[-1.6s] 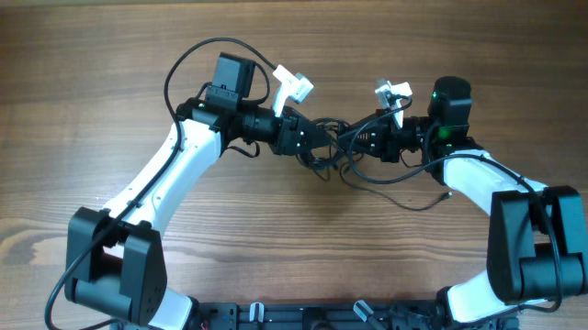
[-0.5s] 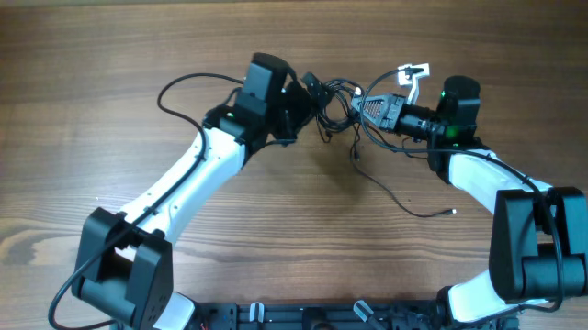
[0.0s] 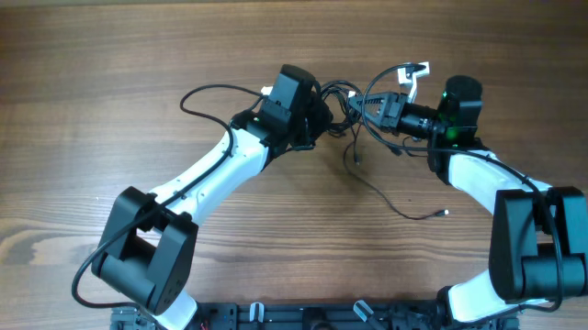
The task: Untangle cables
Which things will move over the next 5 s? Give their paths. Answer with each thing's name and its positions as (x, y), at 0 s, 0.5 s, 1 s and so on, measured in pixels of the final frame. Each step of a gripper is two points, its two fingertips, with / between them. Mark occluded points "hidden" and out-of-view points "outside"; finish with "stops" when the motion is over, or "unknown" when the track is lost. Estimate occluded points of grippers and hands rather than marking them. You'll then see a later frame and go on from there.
thin black cable: (358, 145) (346, 151) (334, 157) (322, 163) (325, 163) (311, 128) (333, 101) (326, 115) (354, 81) (376, 138) (375, 138)
medium black cable: (340, 114) (338, 119) (337, 123) (335, 128) (338, 125) (323, 78) (321, 62) (323, 84) (349, 73) (363, 119) (363, 119)
thick black cable: (336, 106) (336, 110) (336, 114) (336, 117) (338, 114) (319, 68) (319, 53) (325, 72) (331, 72) (335, 121) (335, 121)
robot's left gripper: (330, 118)/(330, 117) (305, 106)/(305, 106) (326, 121)/(327, 122) (289, 105)/(331, 99) (324, 124)/(330, 121) (311, 78)/(311, 78) (313, 64)/(313, 64) (316, 79)/(317, 79) (203, 57)/(203, 57) (173, 92)/(208, 71) (220, 97)/(253, 78)
robot's right gripper: (352, 102)/(353, 103) (366, 107)/(371, 106) (339, 129)/(338, 124) (341, 111)/(341, 111) (349, 107)/(349, 107) (347, 113)/(353, 107) (324, 98)/(347, 86) (331, 105)/(331, 105) (456, 85)/(456, 85) (447, 85)/(463, 101) (353, 95)/(392, 95)

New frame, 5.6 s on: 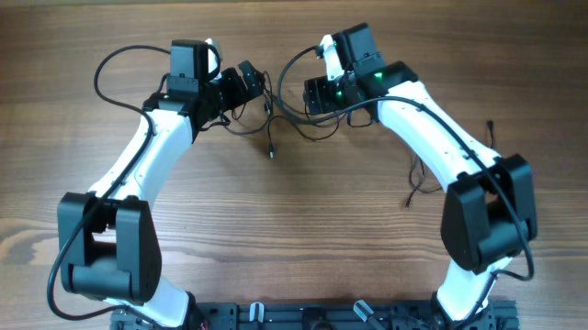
thin black cable: (375, 138) (375, 135) (381, 133) (387, 134) (390, 137) (392, 132) (393, 125) (387, 127) (386, 130) (433, 102) (492, 66)
medium black cable: (363, 119) (363, 119) (346, 136) (335, 147) (335, 148) (322, 146) (306, 143) (303, 144) stops
thick black cable: (335, 121) (335, 121) (333, 131) (328, 138) (323, 139) (316, 139) (309, 139) stops
robot's left gripper: (230, 96)/(264, 79) (234, 97)/(268, 80) (276, 111)/(304, 84) (308, 158)/(322, 115) (320, 192)/(330, 149) (240, 141)/(240, 141) (188, 136)/(190, 132) (200, 137)/(205, 125) (199, 140)/(206, 123) (197, 144)/(207, 121) (196, 148)/(209, 118)
robot's right gripper: (306, 97)/(334, 90) (314, 120)/(314, 120) (338, 69)/(338, 69) (385, 68)/(385, 68) (387, 75)/(388, 75) (503, 66)/(503, 66) (467, 92)/(468, 92) (340, 145)/(347, 145) (338, 157)/(363, 153) (340, 154)/(340, 154) (564, 19)/(565, 19)

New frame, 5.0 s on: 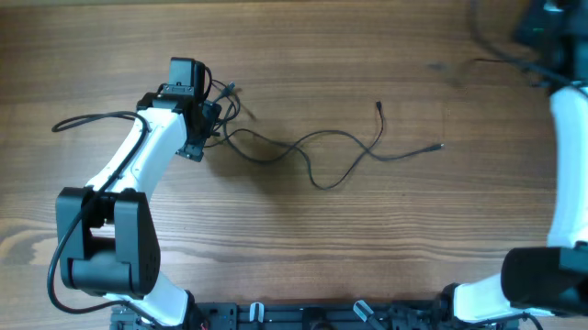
thin black cable: (492, 66) (541, 111) (571, 137) stops
medium black cable: (301, 145) (301, 145) (301, 145) (301, 145) (301, 145) (301, 145) (301, 145) (301, 144) (308, 144) (319, 146) (332, 150)
robot's left gripper: (196, 148)/(209, 118) (195, 151)/(210, 116) (194, 153)/(211, 114) (194, 153)/(211, 114) (194, 153)/(211, 114) (194, 153)/(211, 114) (195, 139)/(211, 99) (204, 130)/(205, 128) (208, 115)/(208, 115) (296, 89)/(296, 89) (369, 114)/(369, 114)
robot's right gripper: (564, 19)/(565, 19) (573, 112)/(575, 112) outside outside (490, 192)/(528, 230) (486, 185)/(498, 232) (489, 181)/(497, 228) (491, 177)/(500, 224) (492, 177)/(501, 223) (492, 176)/(502, 222) (496, 172)/(505, 218)

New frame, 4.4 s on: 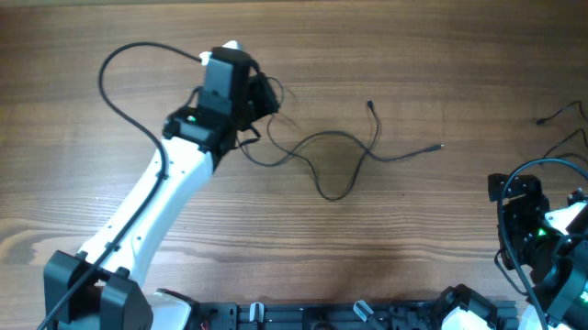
medium black cable: (317, 145) (329, 149) (342, 154) (342, 154) (342, 154) (342, 154) (347, 149) (351, 145) (344, 137) (334, 126) (333, 125)
robot's left gripper: (269, 90)/(269, 90) (370, 114)/(370, 114) (368, 112)/(368, 112) (368, 112)/(368, 112) (370, 107)/(370, 107) (372, 105)/(372, 105) (408, 119)/(408, 119) (402, 120)/(402, 120) (397, 124)/(397, 124) (373, 98)/(373, 98) (373, 94)/(373, 94)
robot's right gripper: (492, 176)/(502, 222) (496, 172)/(505, 218) (489, 180)/(499, 226) (488, 180)/(499, 226) (489, 179)/(501, 224) (490, 177)/(502, 223) (495, 176)/(508, 221) (495, 176)/(508, 221) (482, 165)/(516, 193) (433, 153)/(451, 130) (322, 128)/(321, 99)

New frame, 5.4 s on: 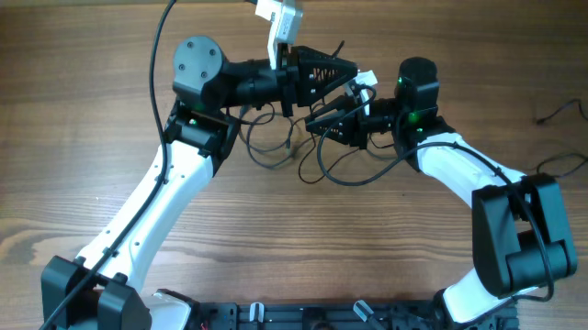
thin black cable: (564, 146) (564, 148) (564, 150) (564, 153) stops
medium black cable: (329, 121) (327, 124) (395, 82) (500, 44) (519, 57) stops
robot's left gripper: (355, 71)/(355, 71) (325, 24)/(326, 24) (262, 121)/(287, 87) (275, 134)/(302, 102) (275, 134)/(302, 102) stops
robot's right gripper: (308, 127)/(307, 122) (299, 132)/(299, 132) (391, 44)/(391, 44) outside (507, 42)/(538, 54) outside/(553, 4) (345, 44)/(385, 66) (308, 70)/(345, 85) (279, 79)/(316, 89) stops

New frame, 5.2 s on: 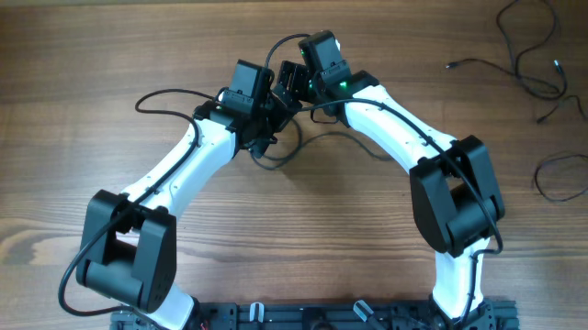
thick black cable: (324, 145) (324, 145) (324, 145) (324, 145) (324, 145) (324, 147) (366, 68) (382, 70) (386, 83) (386, 90) (386, 90)
robot's left gripper: (272, 137)/(299, 105) (272, 141)/(299, 109) (278, 138)/(307, 109) (127, 166)/(145, 120) stops
robot's right gripper: (278, 79)/(316, 88) (277, 82)/(314, 81) (311, 104)/(350, 97) (304, 132)/(343, 135) (293, 143)/(309, 154) (314, 149)/(314, 149) outside outside (372, 84)/(373, 84) (337, 84)/(376, 74) (374, 101)/(387, 109)

